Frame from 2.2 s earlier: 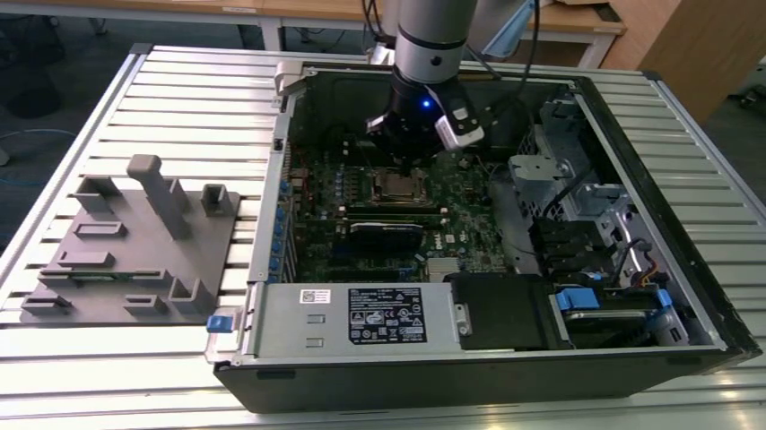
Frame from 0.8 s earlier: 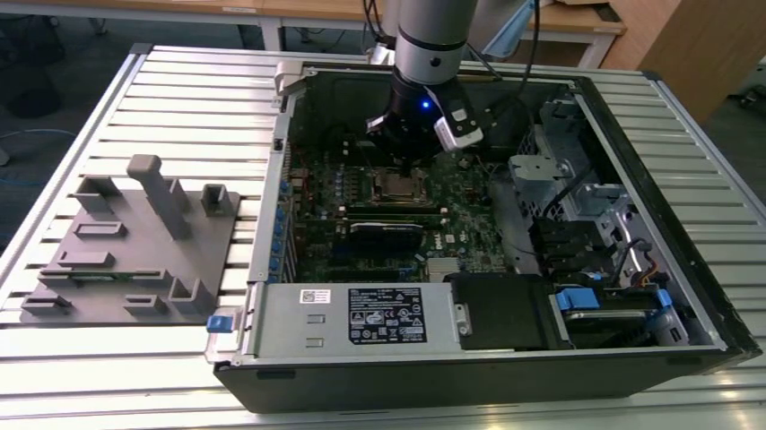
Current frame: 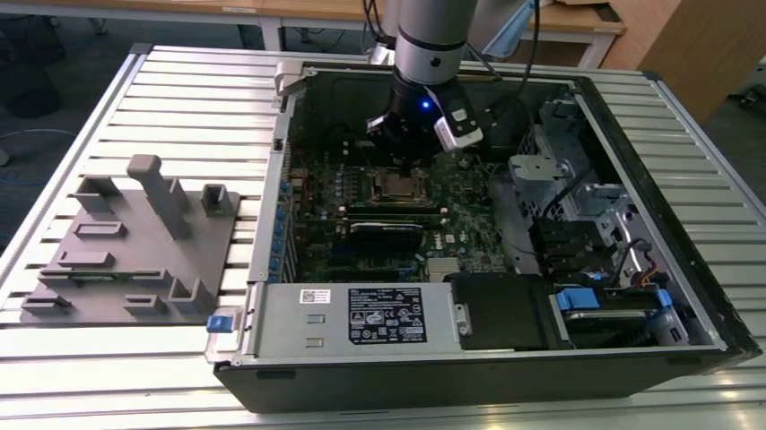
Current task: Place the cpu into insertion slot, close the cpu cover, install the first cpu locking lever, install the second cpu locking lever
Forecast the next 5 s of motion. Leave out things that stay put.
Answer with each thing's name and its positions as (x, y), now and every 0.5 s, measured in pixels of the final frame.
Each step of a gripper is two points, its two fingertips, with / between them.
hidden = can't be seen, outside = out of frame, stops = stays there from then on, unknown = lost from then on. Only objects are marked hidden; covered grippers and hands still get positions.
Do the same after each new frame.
gripper: (404, 181)/(404, 181) (402, 181)/(402, 181) (398, 181)/(398, 181) (393, 181)/(393, 181) (391, 182)/(390, 182) (390, 183)/(390, 183) (388, 183)/(388, 183) stops

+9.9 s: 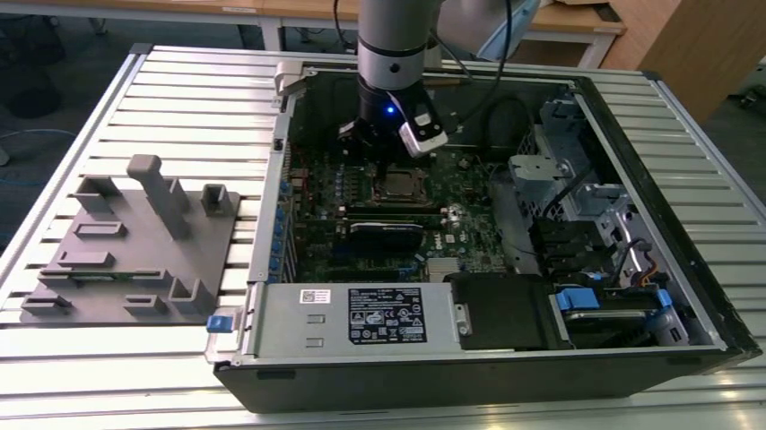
gripper: (382, 184)/(382, 184) (382, 184)/(382, 184) (383, 184)/(383, 184) (386, 184)/(386, 184) (390, 184)/(390, 184) (394, 184)/(394, 184) stops

